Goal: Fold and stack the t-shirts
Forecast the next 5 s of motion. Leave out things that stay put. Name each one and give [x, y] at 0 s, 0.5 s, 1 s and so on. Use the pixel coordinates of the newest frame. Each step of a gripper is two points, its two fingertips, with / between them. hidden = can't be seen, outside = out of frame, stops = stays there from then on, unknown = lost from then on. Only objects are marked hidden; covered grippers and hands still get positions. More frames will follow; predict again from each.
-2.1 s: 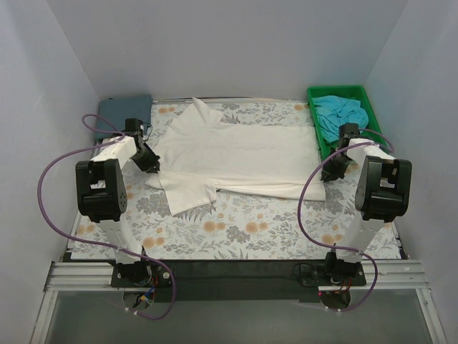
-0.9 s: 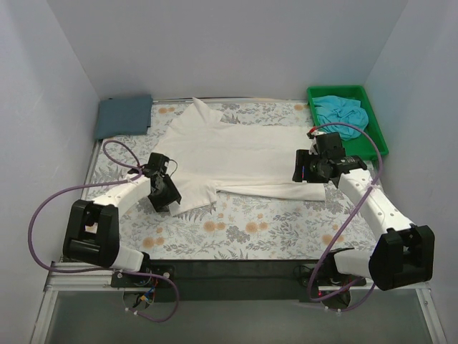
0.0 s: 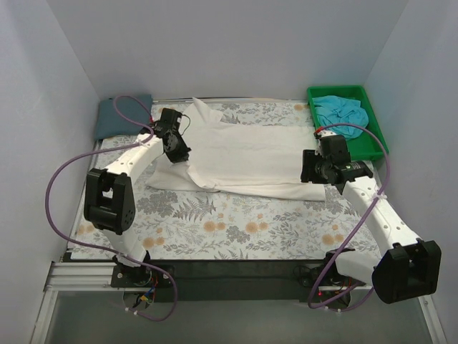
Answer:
robot's left gripper: [185, 160]/[188, 159] [195, 147]/[197, 145] [200, 138]/[202, 137] [202, 134]/[204, 133] [196, 135]/[198, 134] [195, 137]/[197, 136] [195, 137]/[197, 136] [195, 137]/[197, 136] [195, 138]/[197, 137] [186, 141]/[196, 134] [142, 158]/[158, 143]
robot's right gripper: [302, 176]/[316, 177] [304, 179]/[318, 180] [305, 180]/[319, 180] [306, 181]/[321, 182] [306, 182]/[321, 182] [297, 182]/[309, 180] [286, 185]/[299, 181] [291, 177]/[304, 173] [298, 164]/[310, 162] [299, 157]/[312, 156] [310, 179]/[328, 184]

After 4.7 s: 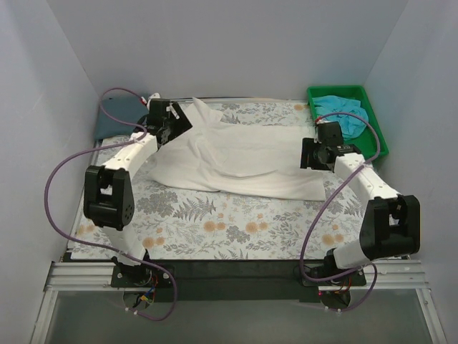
white t-shirt: [233, 156] [233, 156] [233, 156] [233, 156] [233, 157] [230, 172] [230, 180] stops
robot's left gripper: [173, 135]/[189, 125] [142, 179]/[158, 163] [149, 180]/[157, 172] [152, 181]/[154, 179] [148, 185]/[149, 183] [138, 207]/[139, 205] [134, 221]/[142, 206] [131, 198]/[142, 181] [167, 188]/[180, 177] [174, 194]/[187, 185] [175, 189]/[189, 181]
robot's right gripper: [303, 165]/[319, 166] [312, 187]/[329, 194] [314, 195]/[328, 204] [315, 194]/[326, 204] [321, 198]/[323, 200] [325, 213]/[326, 214] [327, 217]/[334, 224] [323, 180]/[332, 182] [309, 190]/[314, 191] [305, 195]/[310, 196] [305, 194]/[310, 195]

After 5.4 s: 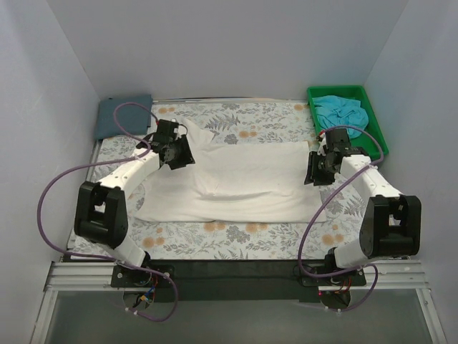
robot's left gripper: [186, 165]/[195, 162] [216, 170]/[225, 171] [213, 179]/[221, 181] [213, 181]/[220, 183] [215, 181]/[217, 181] [211, 172]/[213, 172] [210, 167]/[213, 167] [193, 169]/[209, 167] [148, 200]/[159, 193] [137, 203]/[150, 191] [174, 163]/[185, 160]
robot's right gripper: [305, 183]/[313, 184] [297, 194]/[306, 195] [296, 200]/[304, 200] [296, 200]/[304, 200] [296, 200]/[305, 200] [297, 201]/[306, 201] [298, 202]/[307, 202] [299, 200]/[308, 201] [307, 205]/[315, 207] [313, 205]/[321, 209] [314, 207]/[321, 210]

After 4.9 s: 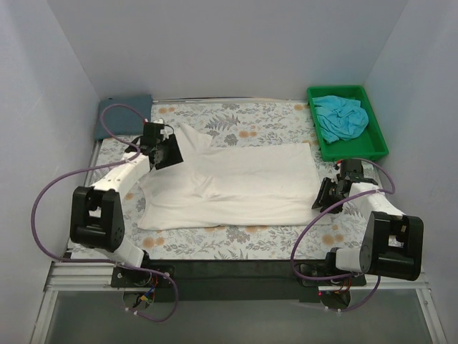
white t-shirt: [230, 184] [230, 184] [230, 184] [230, 184] [230, 184] [230, 184] [230, 184] [230, 188] [232, 197] stops
robot's left gripper: [169, 164]/[181, 160] [180, 160]/[188, 158] [182, 164]/[188, 162] [183, 164]/[185, 164] [177, 161]/[179, 161] [170, 157]/[186, 153] [153, 171]/[171, 163] [146, 194]/[163, 183] [138, 202]/[156, 189] [149, 169]/[159, 165] [150, 169]/[162, 164]
robot's right gripper: [314, 207]/[321, 210] [314, 207]/[321, 210] [314, 207]/[322, 210] [314, 207]/[322, 210] [315, 208]/[323, 211] [315, 204]/[325, 208] [301, 186]/[311, 187] [300, 196]/[311, 198] [302, 205]/[314, 207] [295, 160]/[307, 161] [295, 161]/[307, 161]

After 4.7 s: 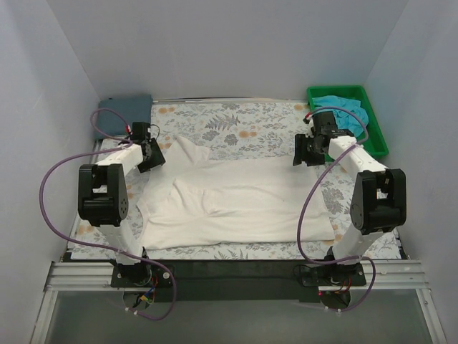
white t-shirt: [232, 199] [232, 199] [232, 199] [232, 199] [232, 198] [232, 197] [233, 198] [233, 203] [234, 207] stops
robot's left gripper: [149, 169]/[161, 164] [151, 169]/[161, 165] [154, 167]/[156, 166] [154, 167]/[157, 166] [157, 167]/[159, 166] [156, 157]/[158, 156] [154, 162]/[156, 161] [150, 168]/[152, 167] [147, 174]/[149, 172] [149, 186]/[151, 185] [150, 195]/[152, 193]
robot's right gripper: [294, 164]/[307, 164] [297, 159]/[309, 159] [299, 158]/[310, 158] [302, 157]/[305, 157] [303, 157]/[304, 157] [306, 151]/[307, 151] [308, 157]/[309, 157] [314, 167]/[315, 168] [317, 174]/[318, 174] [316, 187]/[317, 187] [315, 193]/[316, 194]

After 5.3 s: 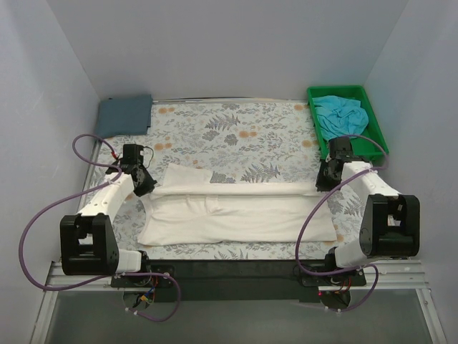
white t-shirt: [235, 211] [235, 212] [236, 213] [236, 213] [236, 213] [235, 199] stops
robot's left gripper: [149, 191]/[151, 189] [149, 193]/[151, 191] [154, 203]/[159, 199] [148, 194]/[165, 179] [158, 214]/[173, 197] [158, 197]/[171, 180] [150, 200]/[164, 182] [147, 170]/[166, 154] [168, 154]/[183, 146] [175, 156]/[183, 154] [179, 160]/[181, 159]
robot's right gripper: [319, 189]/[320, 190] [323, 186]/[324, 186] [320, 198]/[324, 200] [318, 192]/[329, 195] [307, 212]/[317, 215] [302, 199]/[311, 202] [312, 198]/[323, 202] [293, 168]/[305, 167] [279, 180]/[289, 178] [278, 187]/[287, 185] [276, 186]/[285, 184]

